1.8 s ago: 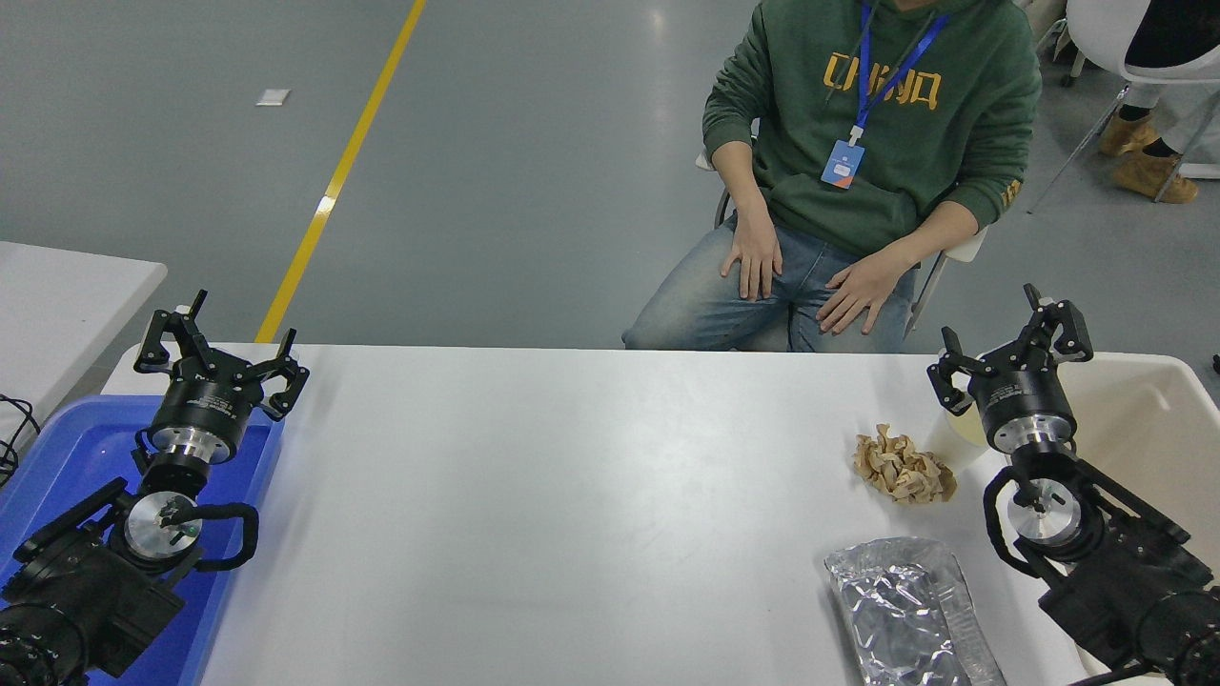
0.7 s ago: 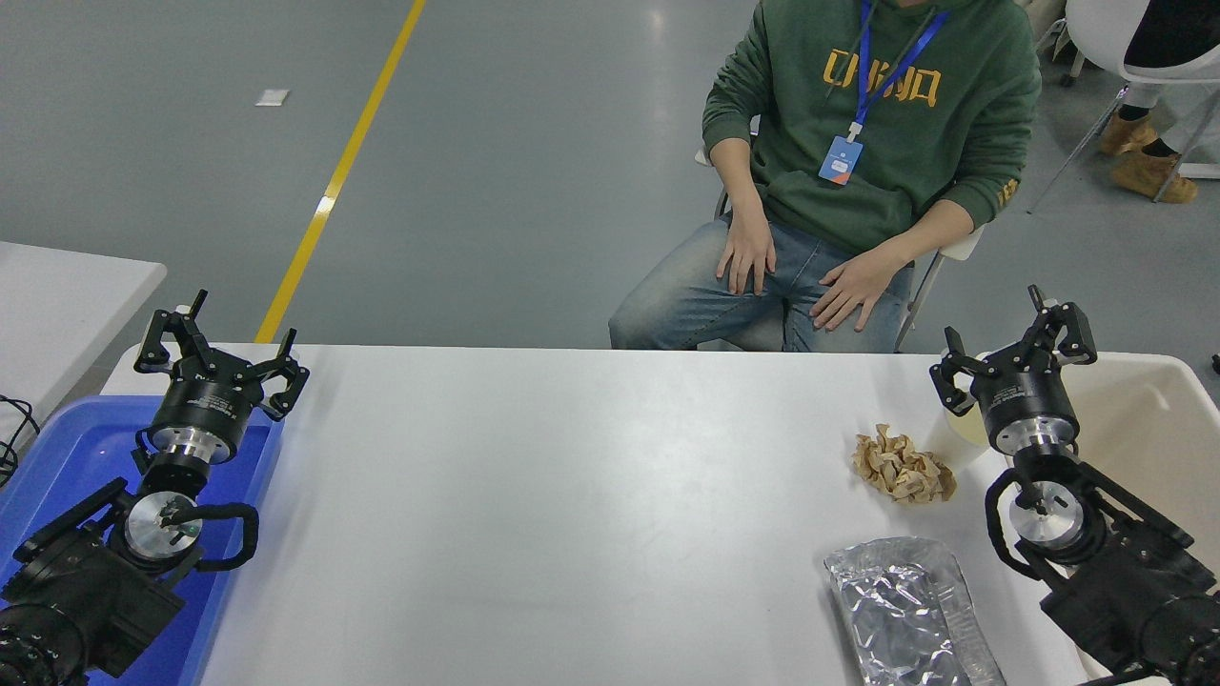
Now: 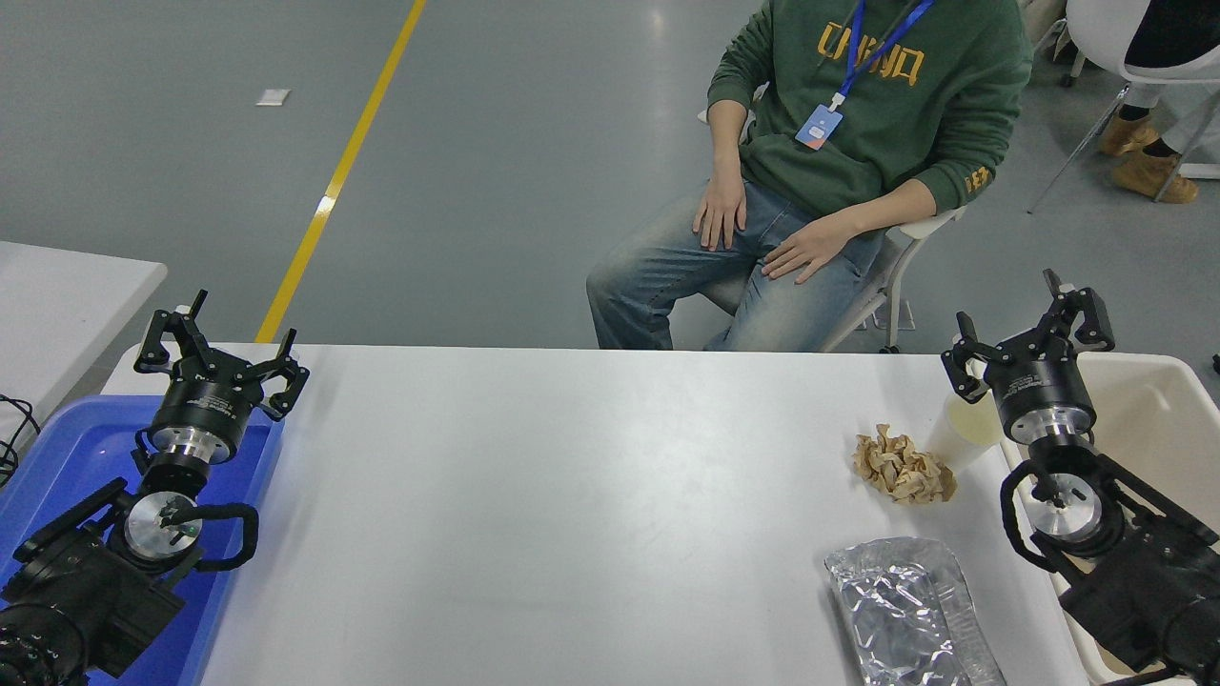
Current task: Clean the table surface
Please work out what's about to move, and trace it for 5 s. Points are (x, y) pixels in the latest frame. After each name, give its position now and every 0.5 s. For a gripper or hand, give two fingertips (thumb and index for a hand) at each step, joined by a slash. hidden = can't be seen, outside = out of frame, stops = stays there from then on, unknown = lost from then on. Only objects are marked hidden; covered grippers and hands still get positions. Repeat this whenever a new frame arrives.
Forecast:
right gripper: (961, 314)/(1048, 271) (972, 313)/(1054, 257) (1006, 329)/(1069, 252) (1033, 367)/(1042, 294) (1041, 402)/(1006, 348) (995, 406)/(972, 382) (961, 396)/(961, 387) (969, 404)/(967, 394) (983, 420)/(982, 410) (995, 427)/(995, 417) (1001, 432)/(1002, 421)

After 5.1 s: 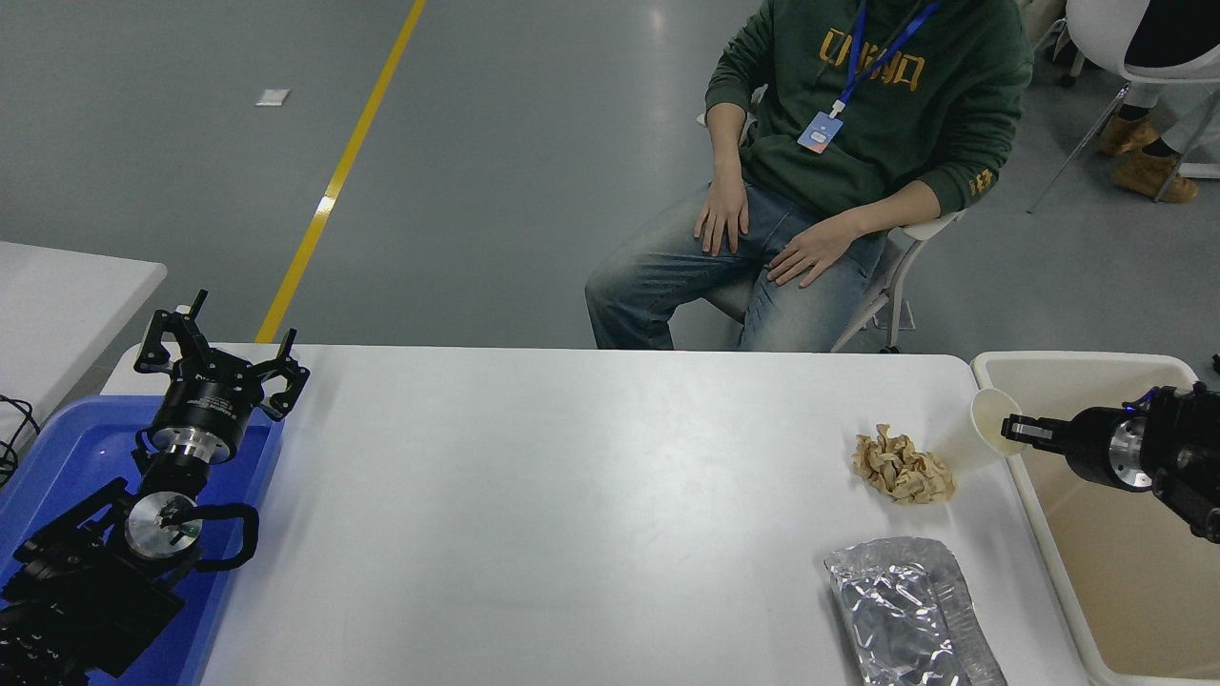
white paper cup: (978, 431) (963, 399) (970, 367) (1016, 340) (1131, 354) (1205, 421) (1184, 453) (1162, 472) (1169, 486) hidden hidden
right gripper: (1003, 433)/(1005, 421) (989, 397)/(991, 387) (999, 365)/(1001, 353) (1045, 334)/(1047, 324) (1148, 335)/(1149, 324) outside outside (1183, 482)/(1187, 467) (1181, 499)/(1183, 483) (1173, 486)/(1179, 466) (1169, 478)/(1176, 455)
right hand: (780, 250)/(764, 269) (782, 248)/(766, 267) (882, 5)/(901, 6) (877, 1)/(895, 0) (871, 7)/(883, 0) (868, 4)/(877, 0) (870, 4)/(880, 0) (873, 4)/(886, 0) stops

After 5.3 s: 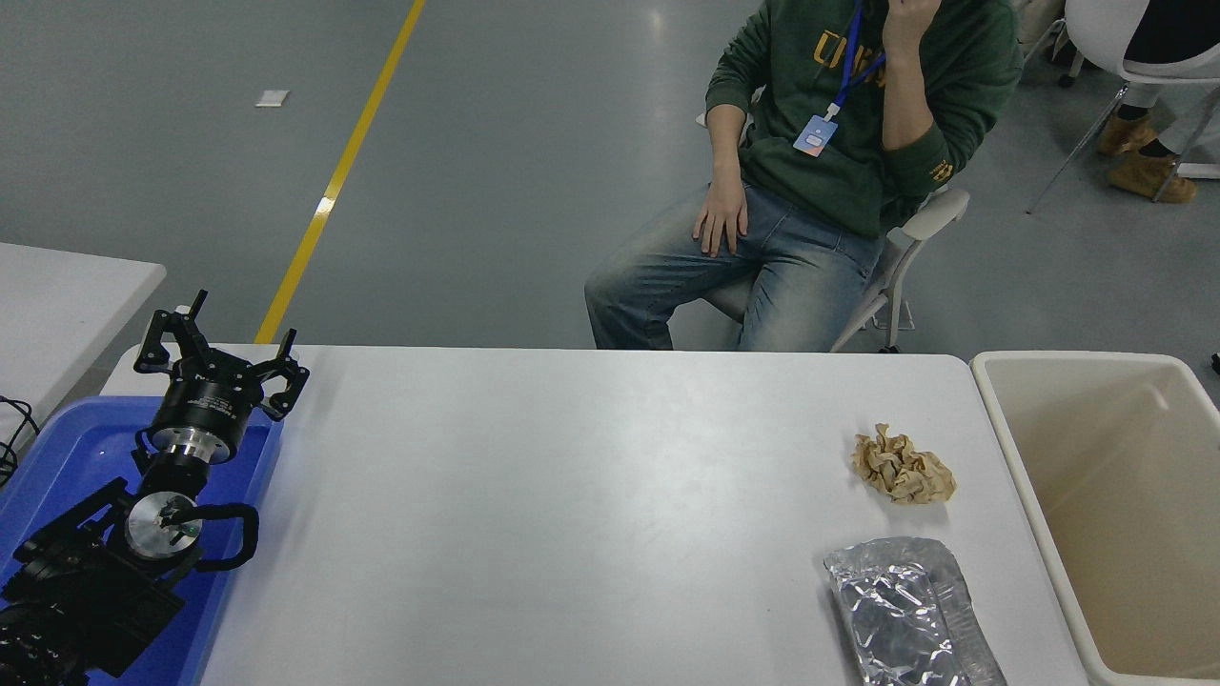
right gripper: outside outside outside (1142, 348)/(1194, 292) (1015, 335)/(1099, 280) (965, 320)/(1049, 269) (971, 316)/(1055, 261) (986, 315)/(1069, 256) (1003, 399)/(1043, 323) (1021, 466)/(1015, 401) (1020, 535)/(1005, 504)
right hand: (888, 4)/(909, 0) (898, 4)/(920, 0) (900, 4)/(922, 0) (900, 3)/(923, 0) (885, 4)/(901, 0) (810, 142)/(816, 149) (766, 242)/(765, 256) (767, 254)/(761, 268) (794, 320)/(812, 350) (788, 310)/(806, 348) (781, 300)/(802, 345)

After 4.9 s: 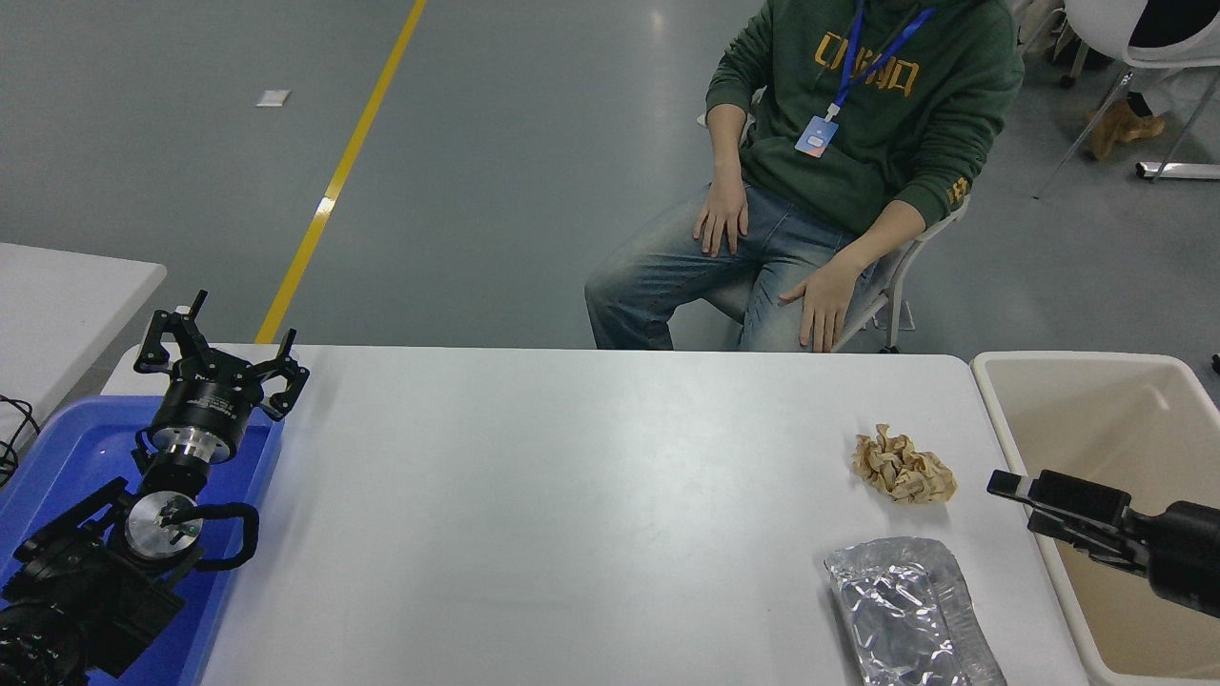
silver foil tray: (913, 621) (913, 621) (913, 621) (913, 621) (913, 621) (914, 622) (916, 625) (939, 617) (986, 600) (1037, 547) (1088, 471)
right gripper: (1031, 520)/(991, 482) (985, 584)/(1043, 574) (970, 611)/(1032, 594) (951, 627)/(1014, 611) (945, 639)/(993, 623) (959, 627)/(977, 617) (965, 628)/(972, 617) (992, 614)/(999, 603) (1041, 591)/(1049, 578) (1091, 535)/(1099, 522) (1140, 459)/(1147, 446)
right hand: (782, 299)/(803, 345) (783, 302)/(801, 341) (794, 298)/(801, 329) (783, 301)/(793, 336) (782, 303)/(794, 335) (785, 301)/(792, 327) (783, 301)/(776, 326) (783, 301)/(776, 326) (783, 301)/(776, 326) (789, 300)/(789, 326) (799, 298)/(810, 326)

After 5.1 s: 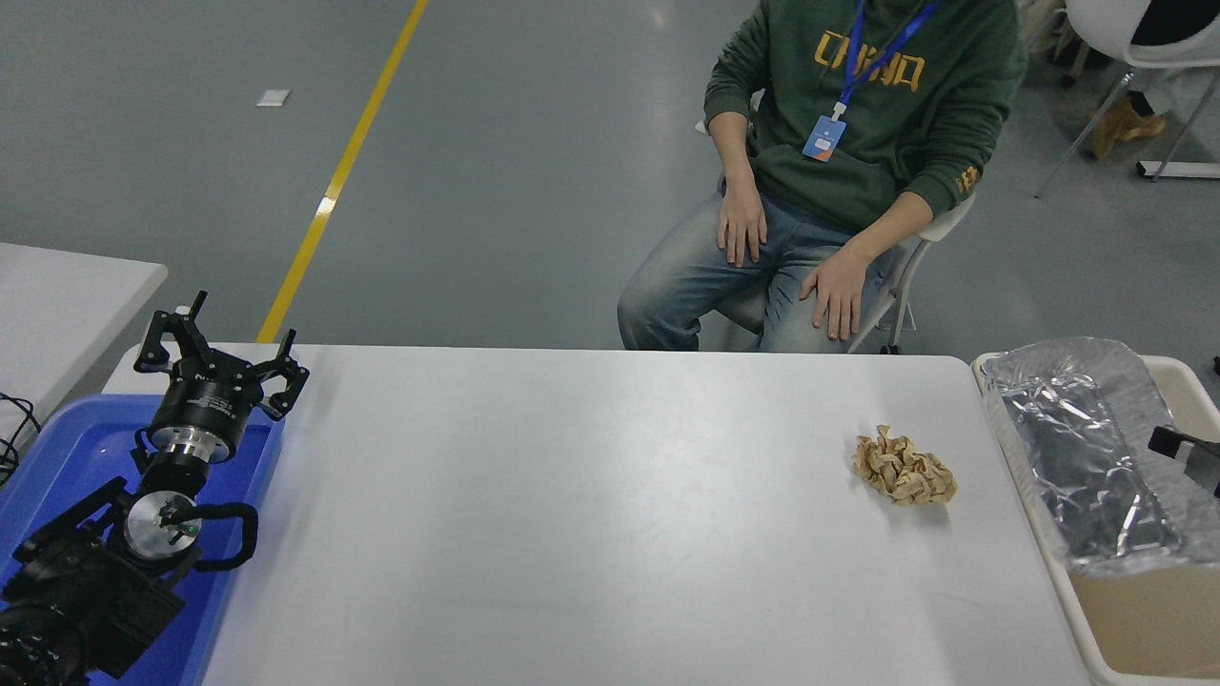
silver foil tray: (1098, 455) (1133, 391) (1142, 381) (1137, 411) (1147, 455) (1155, 480) (1151, 486) (1152, 486) hidden hidden hidden
right gripper: (1149, 444)/(1157, 431) (1191, 395)/(1200, 380) (1195, 390)/(1204, 376) (1183, 419)/(1190, 405) (1191, 465)/(1199, 451) (1195, 500)/(1203, 484) (1182, 513)/(1191, 499) (1183, 513)/(1194, 496) (1179, 497)/(1194, 473) (1182, 482)/(1201, 453) outside
left hand: (766, 238)/(755, 261) (828, 286)/(820, 309) (845, 335)/(832, 360) (837, 350)/(813, 376) (827, 352)/(797, 374) (779, 336)/(747, 354) (723, 300)/(686, 314) (708, 267)/(671, 280) (717, 275)/(682, 291) (740, 296)/(710, 315) (754, 294)/(736, 314)
right hand: (801, 297)/(814, 326) (839, 272)/(846, 296) (861, 252)/(860, 282) (878, 252)/(877, 284) (877, 251)/(875, 282) (844, 232)/(835, 260) (800, 202)/(784, 225) (783, 184)/(768, 202) (788, 190)/(774, 211) (794, 205)/(781, 230) (796, 207)/(782, 234)

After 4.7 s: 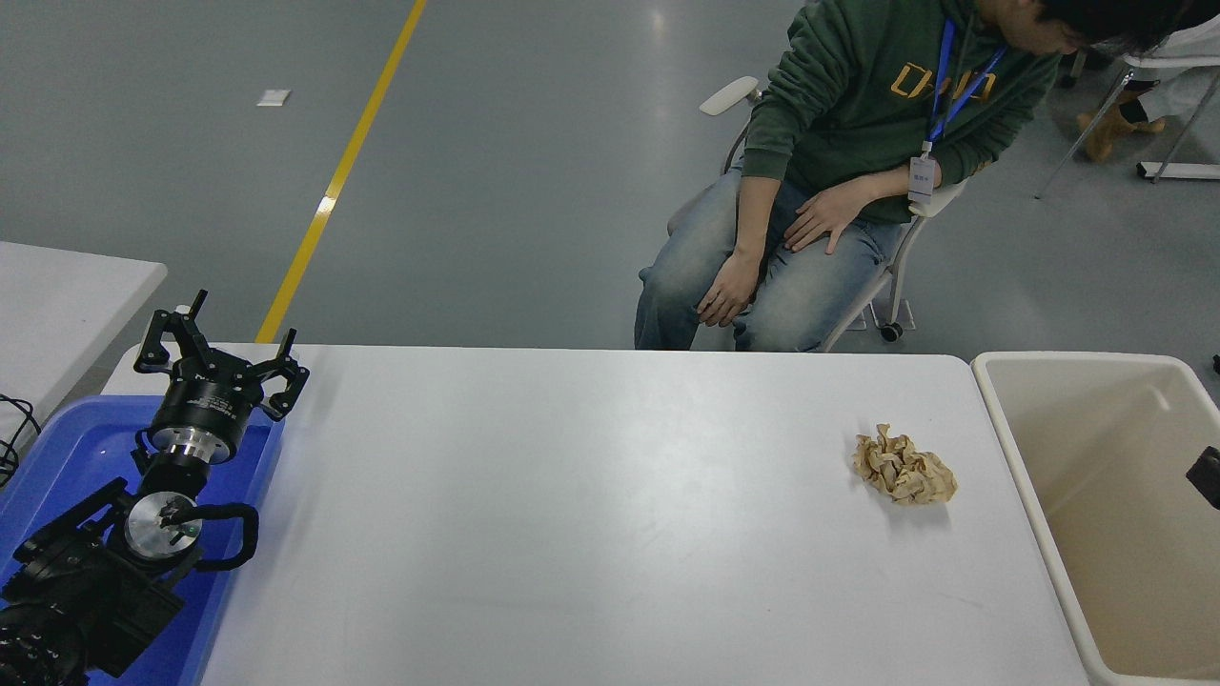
right gripper: (1186, 476)/(1207, 448) outside outside outside (1050, 347)/(1142, 295) (1004, 342)/(1096, 295) (972, 351)/(1063, 310) (939, 358)/(1023, 314) (917, 356)/(983, 296) (917, 359)/(946, 287) (930, 373)/(900, 320)
left hand: (751, 305)/(724, 326) (757, 286)/(743, 305) (794, 295)/(781, 312) (821, 301)/(807, 316) (862, 304)/(847, 318) (889, 296)/(874, 309) (899, 286)/(885, 299) (890, 286)/(873, 300) (865, 312)/(845, 324) (839, 329)/(823, 346) (820, 335)/(803, 353)
right hand: (797, 211)/(783, 238) (795, 204)/(782, 231) (832, 210)/(817, 236) (853, 211)/(840, 238) (892, 210)/(880, 237) (922, 210)/(912, 237) (929, 230)/(930, 255) (876, 267)/(875, 287) (818, 299)/(812, 320) (790, 318)/(788, 333) (772, 335)/(770, 351)

